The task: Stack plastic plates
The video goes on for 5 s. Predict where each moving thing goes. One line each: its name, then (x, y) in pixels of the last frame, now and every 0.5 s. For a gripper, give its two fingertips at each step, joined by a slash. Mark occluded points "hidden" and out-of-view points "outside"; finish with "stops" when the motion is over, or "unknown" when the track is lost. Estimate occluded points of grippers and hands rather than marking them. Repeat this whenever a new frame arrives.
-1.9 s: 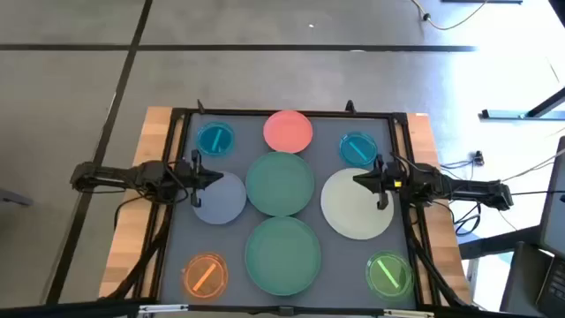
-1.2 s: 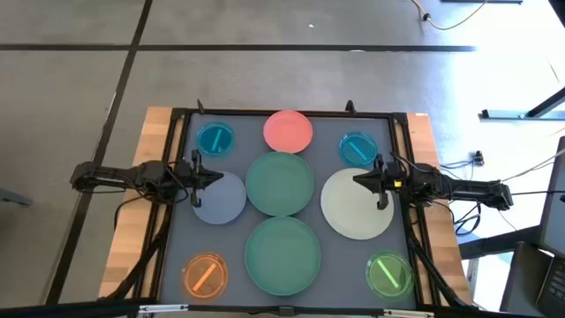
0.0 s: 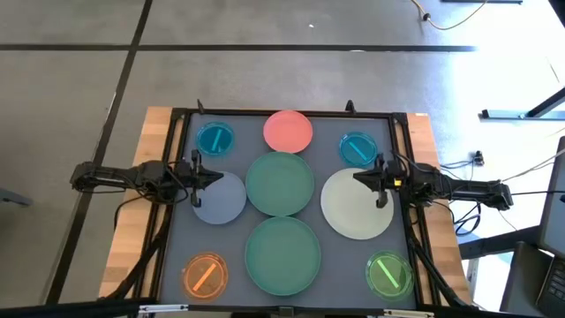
robot's left gripper: (223, 176)/(223, 176) (223, 176)/(223, 176) (223, 176)/(223, 176) (217, 168)/(217, 168) (208, 158)/(208, 158) (202, 149)/(203, 151) (200, 145)/(201, 152) stops
robot's right gripper: (353, 176)/(353, 175) (354, 175)/(354, 174) (354, 175)/(354, 174) (354, 174)/(354, 173) (353, 170)/(354, 169) (339, 166)/(339, 165) (318, 162)/(322, 157) (306, 157)/(314, 147) (303, 156)/(311, 149) (301, 166)/(308, 159) (302, 170)/(307, 164)

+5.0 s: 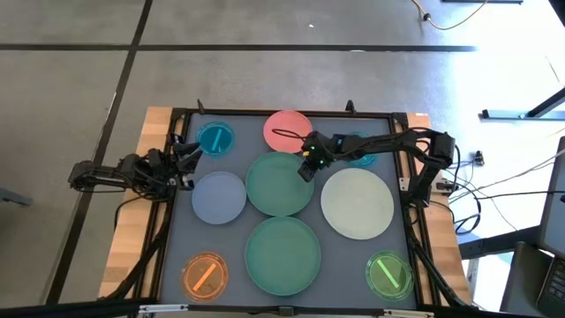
green plate: (280, 184) (283, 185) (285, 185) (302, 180) (341, 192) (358, 197) (358, 204) (357, 204) (357, 204) (355, 204) (350, 203)
robot's right gripper: (302, 170)/(307, 164) (305, 163)/(306, 163) (303, 157)/(303, 157) (317, 148)/(317, 148) (362, 161)/(363, 161) (377, 166)/(377, 166) (377, 178)/(377, 178) (375, 178)/(376, 177) (362, 184)/(366, 179) (351, 203)/(351, 201) (346, 204)/(346, 204)

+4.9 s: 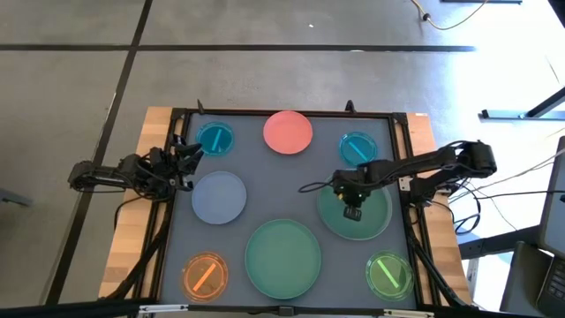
green plate: (352, 204) (339, 201) (320, 192) (306, 187) (302, 186) (302, 186) (305, 186) (308, 186) stops
white plate: (355, 204) (343, 202) (326, 194) (311, 190) (307, 189) stops
robot's right gripper: (348, 205)/(348, 204) (333, 199)/(333, 199) (317, 190)/(317, 190) (303, 186)/(303, 186) (297, 182)/(297, 182) (305, 188)/(305, 188) (314, 189)/(314, 189) (308, 185)/(308, 185) (288, 207)/(288, 206) (295, 223)/(295, 212) (309, 239)/(309, 228)

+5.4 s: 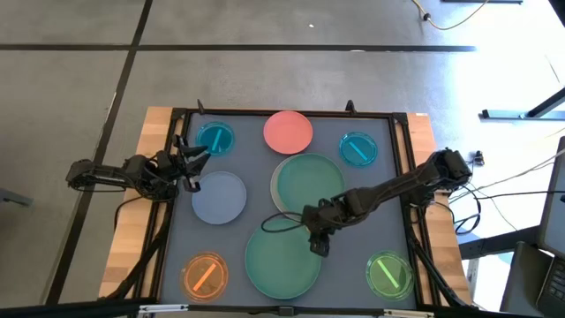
green plate: (283, 259) (283, 259) (283, 259) (292, 263) (300, 246) (304, 213) (307, 185) stops
robot's left gripper: (207, 147)/(209, 154) (208, 148)/(210, 154) (209, 149)/(211, 155) (209, 149)/(211, 155) (209, 149)/(211, 155) (209, 149)/(211, 155) (209, 149)/(211, 156) (209, 149)/(211, 156) (210, 149)/(212, 156) (223, 154)/(225, 161) (238, 170)/(239, 176)
robot's right gripper: (310, 241)/(313, 231) (306, 236)/(310, 227) (305, 231)/(305, 229) (305, 229)/(305, 229) (310, 213)/(310, 213) (323, 173)/(323, 173) (325, 154)/(325, 154) (326, 155)/(328, 153) (310, 164)/(312, 156) (299, 174)/(299, 165) (300, 173)/(298, 164)

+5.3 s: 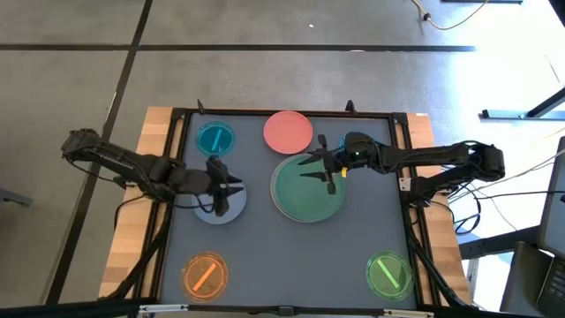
pale blue plate: (219, 197) (219, 197) (219, 197) (221, 196) (228, 194) (241, 187) (275, 179) (298, 180) (304, 185) stops
robot's left gripper: (242, 183)/(243, 189) (230, 205)/(231, 212) (225, 218)/(226, 225) (222, 221)/(223, 227) (222, 223)/(222, 223) (236, 212)/(235, 212) (260, 200)/(260, 200) (284, 204)/(284, 205) (289, 207)/(288, 208) (290, 204)/(288, 209) (278, 183)/(276, 189)
robot's right gripper: (300, 175)/(298, 166) (300, 175)/(299, 166) (301, 174)/(299, 164) (300, 174)/(299, 164) (300, 174)/(299, 164) (310, 177)/(310, 168) (320, 187)/(320, 178) (326, 182)/(328, 174) (345, 178)/(350, 172) (347, 176)/(352, 169) (347, 172)/(353, 165)

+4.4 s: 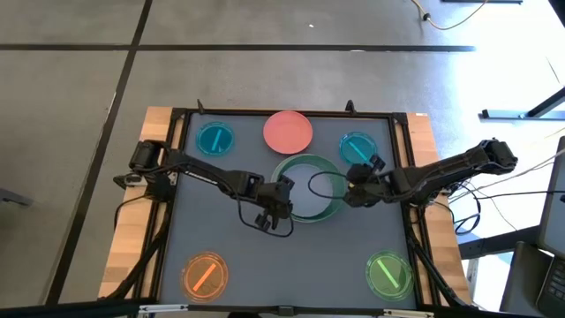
pink plate: (288, 132) (288, 132) (288, 132) (288, 132) (288, 132) (288, 132) (283, 127) (292, 131) (305, 159) (307, 171) (307, 179)
robot's left gripper: (290, 206)/(288, 210) (281, 192)/(279, 198) (272, 152)/(271, 158) (275, 152)/(273, 157) (276, 150)/(275, 154) (275, 151)/(275, 153) (274, 148)/(274, 148) (282, 149)/(281, 149) (290, 180)/(290, 180) (289, 199)/(289, 199) (289, 204)/(288, 206)
robot's right gripper: (347, 178)/(352, 171) (347, 174)/(352, 167) (348, 165)/(354, 158) stops

